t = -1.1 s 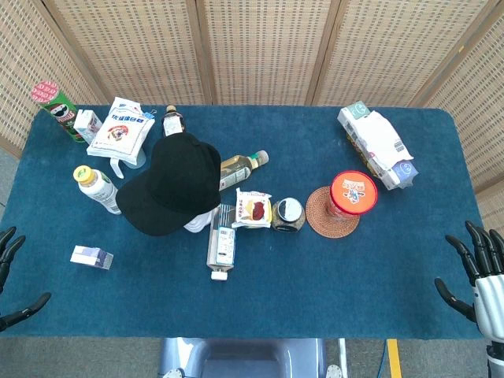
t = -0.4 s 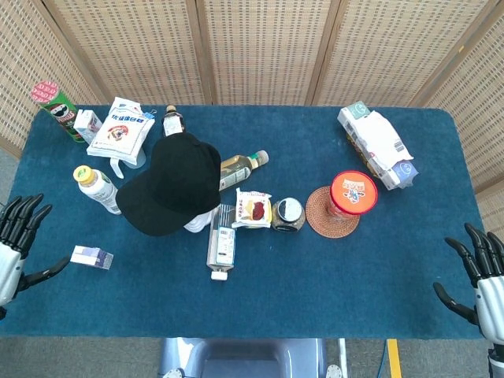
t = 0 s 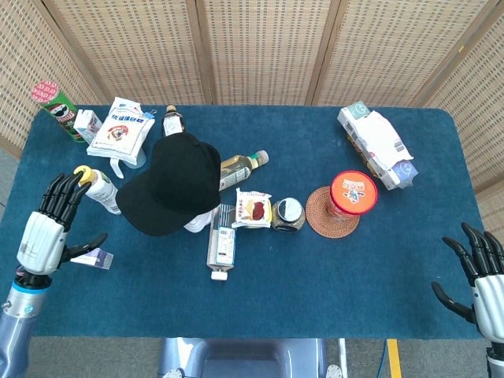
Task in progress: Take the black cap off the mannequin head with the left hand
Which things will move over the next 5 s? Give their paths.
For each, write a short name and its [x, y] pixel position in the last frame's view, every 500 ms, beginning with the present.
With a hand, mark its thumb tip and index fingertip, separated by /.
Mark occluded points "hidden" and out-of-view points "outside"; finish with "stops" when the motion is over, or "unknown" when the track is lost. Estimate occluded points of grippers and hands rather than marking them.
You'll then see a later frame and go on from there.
black cap: [172, 184] [172, 184] [172, 184] [171, 178] [166, 162] [170, 142] [230, 151] [271, 164] [292, 179] stops
left robot hand: [106, 235]/[90, 184] [128, 221]/[123, 180] [128, 219]/[128, 190] [126, 211]/[123, 195] [120, 200]/[116, 185] [116, 187]/[109, 171] [174, 184]/[172, 169] [220, 192]/[219, 168] [215, 200]/[212, 135] [147, 193]/[121, 122] [93, 202]/[52, 132]
right robot hand: [434, 283]/[443, 239] [434, 282]/[444, 237] [432, 281]/[441, 235] [430, 281]/[439, 235] [429, 281]/[438, 235] [427, 280]/[435, 235] [424, 281]/[430, 235] [424, 281]/[429, 235] stops

